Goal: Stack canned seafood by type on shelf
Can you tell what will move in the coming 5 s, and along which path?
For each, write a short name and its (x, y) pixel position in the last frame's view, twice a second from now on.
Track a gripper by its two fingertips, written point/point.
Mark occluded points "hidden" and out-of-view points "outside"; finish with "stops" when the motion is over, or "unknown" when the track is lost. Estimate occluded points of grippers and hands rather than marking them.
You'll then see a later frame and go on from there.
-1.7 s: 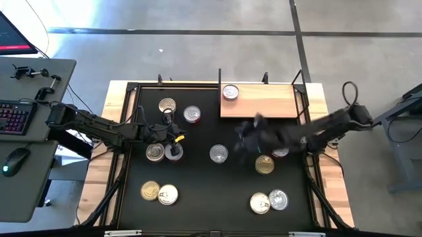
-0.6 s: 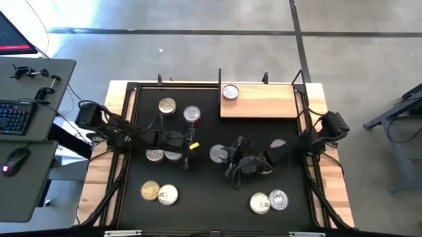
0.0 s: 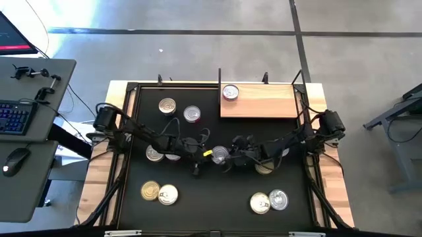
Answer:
silver can with dark label: (220, 155) (218, 151) (216, 146) (215, 144) (216, 144) (219, 148) (220, 149) (220, 147) (235, 128) (253, 105) (252, 99)
left gripper: (211, 155)/(202, 166) (210, 153)/(202, 165) (209, 152)/(203, 165) (210, 148)/(204, 161) (213, 144)/(207, 158) (218, 144)/(210, 159) (219, 144)/(212, 159) (214, 148)/(208, 161) (211, 155)/(206, 167) (208, 163)/(204, 172) (208, 163)/(204, 172)
right gripper: (223, 165)/(228, 149) (225, 167)/(227, 153) (226, 168)/(226, 157) (227, 169)/(226, 160) (227, 169)/(226, 160) (224, 162)/(227, 150) (221, 159)/(226, 146) (221, 157)/(228, 145) (233, 138)/(243, 128) (249, 115)/(260, 107) (247, 108)/(259, 100)

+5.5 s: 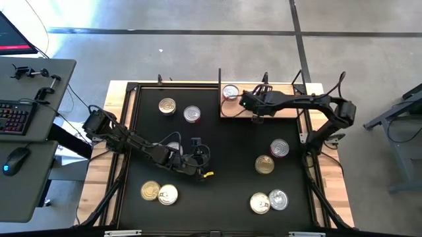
right gripper: (250, 105)/(260, 97) (252, 101)/(261, 94) (253, 101)/(262, 95) (254, 104)/(263, 97) (257, 105)/(264, 96) (258, 103)/(267, 96) (256, 103)/(265, 96) (258, 117)/(265, 108) (262, 139)/(267, 128) (267, 161)/(269, 148) (261, 179)/(262, 165)

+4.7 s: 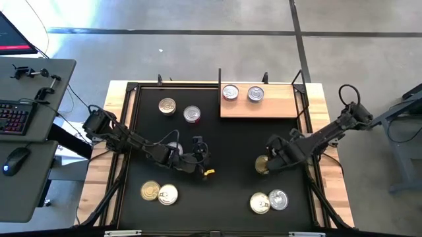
pale gold pull-tab can: (260, 203) (260, 203) (260, 203) (257, 199) (250, 190) (228, 169) (225, 166) (226, 165) (226, 161) (226, 158) (229, 157)
left gripper: (212, 156)/(206, 172) (213, 155)/(205, 173) (214, 157)/(205, 175) (214, 159)/(204, 177) (214, 161)/(204, 178) (214, 161)/(204, 178) (216, 167)/(203, 177) (220, 159)/(208, 174) (221, 153)/(211, 168) (222, 150)/(213, 165) (221, 148)/(213, 162)
right gripper: (264, 163)/(266, 149) (260, 190)/(259, 176) (260, 212)/(261, 196) (254, 206)/(259, 191) (246, 198)/(252, 182) (226, 178)/(230, 161) (246, 182)/(247, 168) (245, 182)/(247, 168) (237, 178)/(240, 165) (231, 172)/(235, 159) (230, 168)/(237, 154)

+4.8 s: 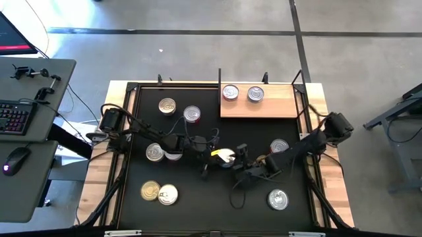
pale gold pull-tab can: (226, 158) (234, 155) (247, 145) (270, 111) (274, 105) (276, 101) (279, 97) stops
left gripper: (222, 149)/(214, 164) (219, 146)/(211, 160) (216, 146)/(209, 159) (214, 154)/(208, 166) stops
right gripper: (228, 169)/(234, 155) (233, 165)/(242, 154) (243, 154)/(254, 145) (265, 119)/(277, 113) (269, 112)/(281, 105) (270, 108)/(281, 102) (271, 104)/(282, 99) (270, 103)/(279, 98) (257, 102)/(266, 96) (259, 100)/(268, 95) (265, 99)/(274, 93)

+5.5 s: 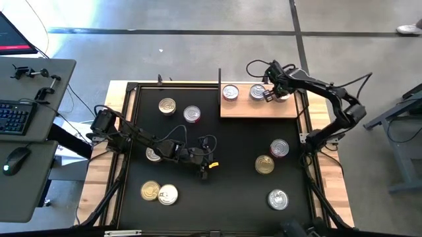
silver can with red label: (192, 115) (192, 115) (192, 115) (192, 115) (192, 115) hidden (205, 145) (205, 147) (205, 148) (207, 148) (209, 148)
left gripper: (214, 154)/(208, 166) (214, 154)/(208, 166) (214, 156)/(208, 168) (210, 144)/(204, 157) (205, 127)/(200, 140) (204, 124)/(199, 137) (207, 146)/(201, 159) (202, 149)/(197, 162) (199, 151)/(194, 165) stops
right gripper: (273, 99)/(282, 95) (274, 99)/(284, 95) (260, 112)/(265, 104) (249, 142)/(248, 126) (241, 169)/(233, 147) (233, 172)/(227, 149) (229, 173)/(222, 151) (221, 164)/(216, 143) (215, 158)/(212, 138) (220, 162)/(219, 141) (221, 167)/(222, 145)

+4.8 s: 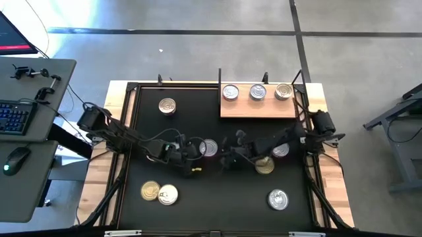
silver can with red label: (208, 148) (209, 148) (211, 147) (218, 147) (224, 146) (230, 133) (233, 113) (231, 109) stops
right gripper: (222, 165)/(223, 144) (221, 168)/(222, 148) (225, 165)/(225, 155) (226, 162)/(230, 151) (226, 158)/(234, 147) (229, 143)/(239, 133) (231, 123)/(241, 113) (230, 119)/(240, 110) (242, 135)/(248, 125) (262, 163)/(263, 150) (287, 191)/(288, 175)

